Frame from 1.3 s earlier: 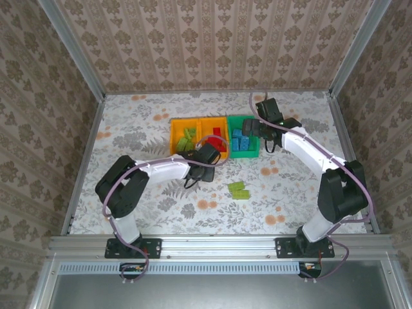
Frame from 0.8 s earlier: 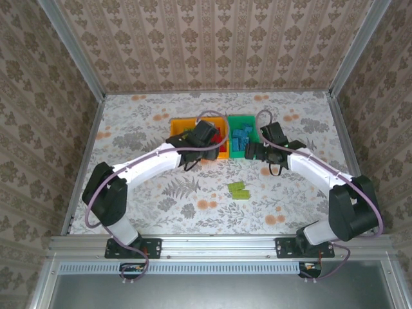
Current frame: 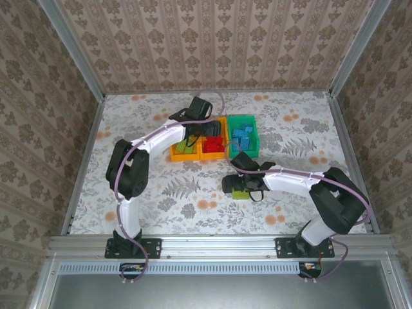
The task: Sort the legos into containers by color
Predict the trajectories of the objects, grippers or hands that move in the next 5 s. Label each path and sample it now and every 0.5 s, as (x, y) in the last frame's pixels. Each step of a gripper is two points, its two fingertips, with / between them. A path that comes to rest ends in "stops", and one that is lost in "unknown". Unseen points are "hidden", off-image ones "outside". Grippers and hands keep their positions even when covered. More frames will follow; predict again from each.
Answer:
lime green lego brick: (236, 186) hidden hidden hidden hidden (187, 150) stops
robot's left gripper: (200, 129)/(216, 130) (191, 130)/(212, 129) (164, 137)/(186, 133) (145, 163)/(167, 158) (151, 178)/(173, 177) (164, 179)/(186, 183) (204, 174)/(225, 183) (192, 179)/(214, 185) (188, 181)/(210, 185) (175, 180)/(197, 182) (153, 183)/(175, 180)
robot's right gripper: (227, 187)/(248, 185) (228, 187)/(244, 184) (227, 186)/(239, 183) (194, 144)/(206, 142) (182, 133)/(195, 134) (183, 135)/(203, 135) (245, 148)/(268, 151) (236, 190)/(259, 193) (230, 194)/(251, 195) (233, 193)/(247, 193) (192, 152)/(205, 150)

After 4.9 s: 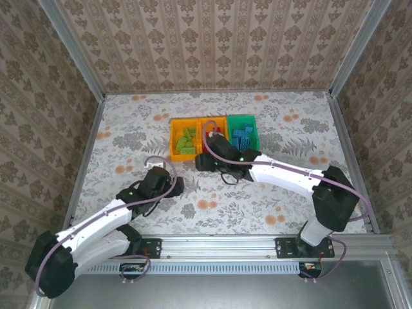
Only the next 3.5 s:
robot's left gripper: (156, 183)/(178, 181) (150, 186)/(172, 182) (150, 187)/(172, 183) (137, 172)/(160, 165) (125, 155)/(148, 151) (119, 150)/(142, 148) stops
robot's right gripper: (200, 161)/(214, 160) (184, 140)/(196, 139) (176, 135)/(195, 135) (234, 132)/(257, 129) (277, 144)/(300, 144) stops

